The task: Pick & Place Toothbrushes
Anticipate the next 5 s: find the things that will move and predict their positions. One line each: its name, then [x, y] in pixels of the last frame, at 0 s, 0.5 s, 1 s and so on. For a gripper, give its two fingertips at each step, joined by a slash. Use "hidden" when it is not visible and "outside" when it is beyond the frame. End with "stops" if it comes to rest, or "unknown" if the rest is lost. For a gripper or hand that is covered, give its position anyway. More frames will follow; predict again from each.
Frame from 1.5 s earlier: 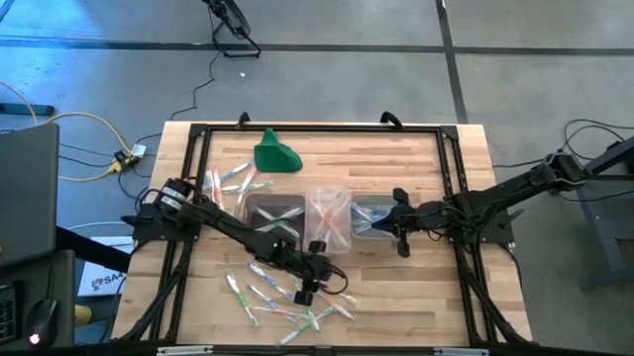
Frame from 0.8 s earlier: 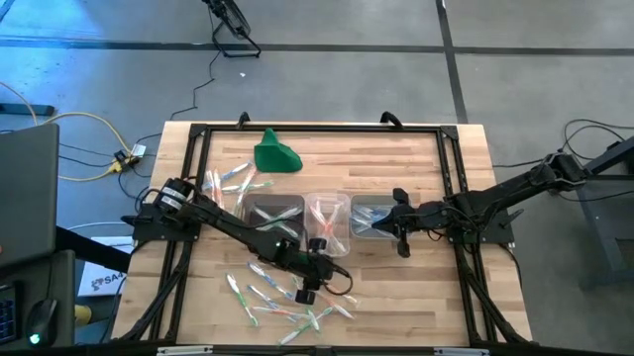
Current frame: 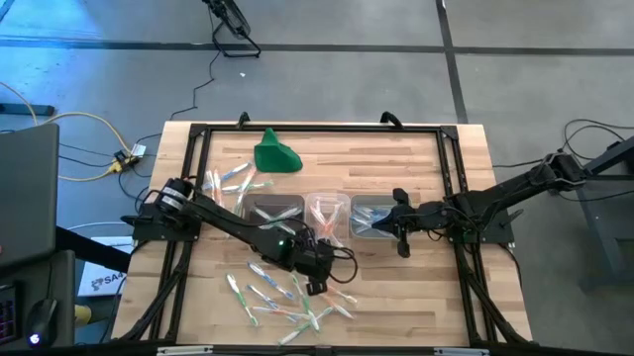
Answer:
robot's left gripper: [326, 261]/[326, 261] [328, 251]/[328, 251] [330, 241]/[330, 241] [335, 266]/[335, 266] [325, 280]/[325, 280] [325, 280]/[323, 288] [326, 280]/[324, 288] [325, 283]/[323, 291] stops

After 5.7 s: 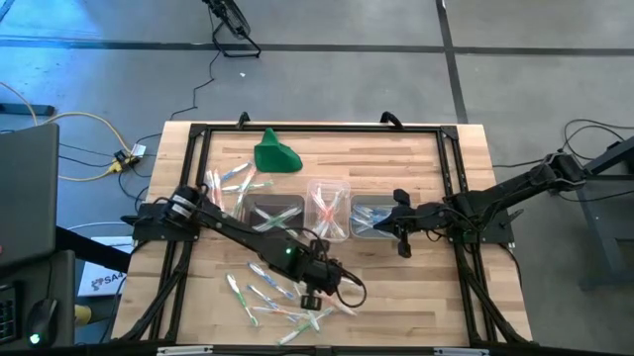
orange and white toothbrush: [332, 278] [339, 259] [337, 206] [332, 197] [330, 200] stops
robot's left gripper: [328, 277]/[328, 279] [331, 258]/[331, 260] [330, 205]/[332, 206] [328, 197]/[329, 198] [322, 201]/[325, 203] [323, 198]/[331, 204] [328, 196]/[331, 200] [335, 203]/[336, 206] [322, 214]/[323, 217] [307, 239]/[307, 240] [288, 241]/[288, 241]

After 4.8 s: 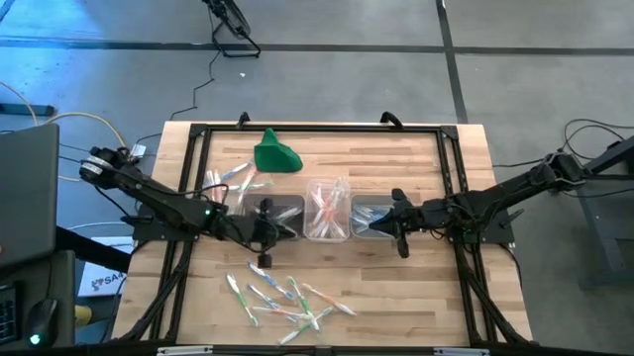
green and white toothbrush: [243, 300] [243, 300] [243, 300] [243, 300] [243, 300] [243, 300] [243, 300] [243, 300] [241, 299] [240, 299] [245, 285]
robot's left gripper: [296, 236]/[296, 236] [275, 257]/[275, 257] [261, 271]/[261, 271] [250, 285]/[250, 285] [247, 287]/[247, 287] [244, 290]/[243, 292] [240, 291]/[235, 300] [240, 289]/[236, 298] [231, 298]/[230, 300] [228, 300]/[228, 301] [234, 293]/[234, 293]

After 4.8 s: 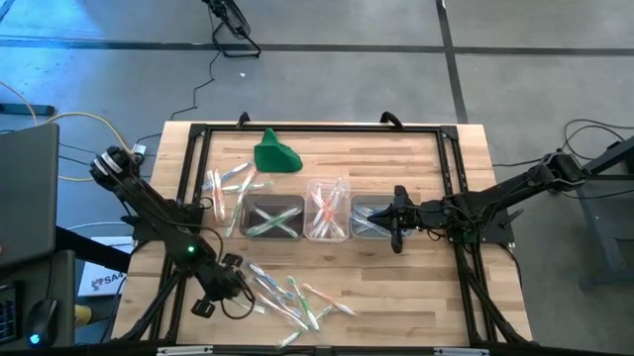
green and white toothbrush: [239, 301] [256, 261] [272, 222] [270, 202] [271, 203] [274, 204] stops
robot's left gripper: [230, 299]/[230, 299] [246, 276]/[246, 277] [261, 239]/[261, 239] [266, 203]/[266, 203] [264, 204]/[264, 204] [267, 207]/[267, 207] [267, 204]/[268, 206] [272, 201]/[275, 208] [290, 210]/[292, 219] [278, 245]/[278, 251] [263, 266]/[263, 267]

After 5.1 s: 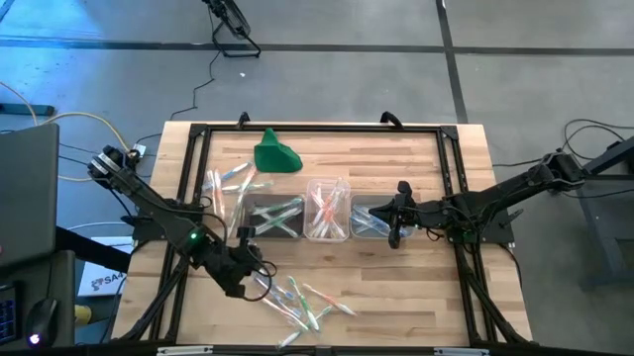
blue and white toothbrush: [271, 281] [271, 281] [271, 281] [271, 281] [271, 282] [271, 280] [272, 278] [273, 276] [285, 269] [312, 235] [336, 203]
robot's left gripper: [264, 265]/[264, 265] [252, 252]/[250, 260] [256, 256]/[254, 264] [259, 261]/[258, 269] [261, 263]/[259, 271] [260, 268]/[258, 275] [261, 268]/[259, 275] [262, 273]/[262, 274] [269, 270]/[268, 271] [296, 233]/[296, 234] [325, 202]/[325, 203]

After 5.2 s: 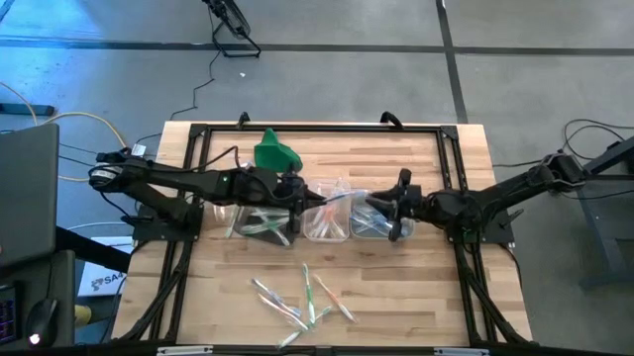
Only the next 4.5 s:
blue and white toothbrush: [339, 197] [342, 198] [342, 199] [341, 201] [348, 203] [361, 204] [374, 205] [378, 210] [377, 216] [376, 218]
robot's left gripper: [327, 201]/[327, 202] [329, 203]/[329, 204] [328, 203]/[328, 204] [327, 204]/[327, 205] [327, 203]/[327, 205] [327, 195]/[328, 205] [322, 186]/[323, 199] [317, 187]/[319, 200] stops
robot's right gripper: [365, 200]/[366, 195] [348, 205]/[349, 192] [334, 207]/[335, 194] [335, 203]/[335, 199] [335, 202]/[335, 201] [334, 203]/[334, 202] [344, 196]/[344, 195] [371, 196]/[372, 195] [384, 196]/[385, 195] [388, 203]/[390, 201]

